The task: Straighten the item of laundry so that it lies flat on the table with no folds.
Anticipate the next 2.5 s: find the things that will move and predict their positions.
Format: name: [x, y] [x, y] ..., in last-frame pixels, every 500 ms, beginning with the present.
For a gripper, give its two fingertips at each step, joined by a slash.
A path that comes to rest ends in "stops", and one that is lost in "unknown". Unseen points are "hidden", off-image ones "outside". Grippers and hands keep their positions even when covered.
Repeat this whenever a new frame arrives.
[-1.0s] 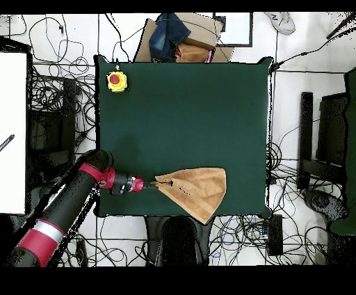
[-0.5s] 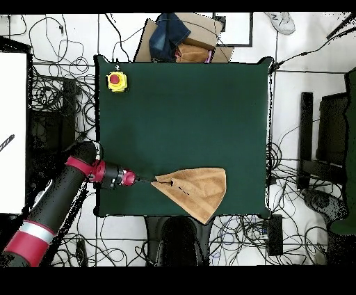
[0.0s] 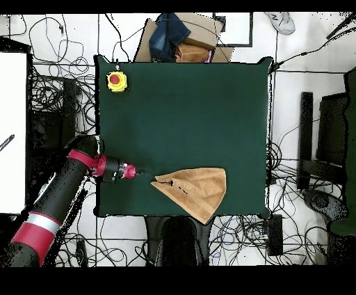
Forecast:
gripper: [148, 172]/[151, 173] [151, 173]/[154, 174] [153, 174]/[156, 175] [156, 174]/[159, 174] [158, 173]/[160, 174] [163, 172]/[165, 173]

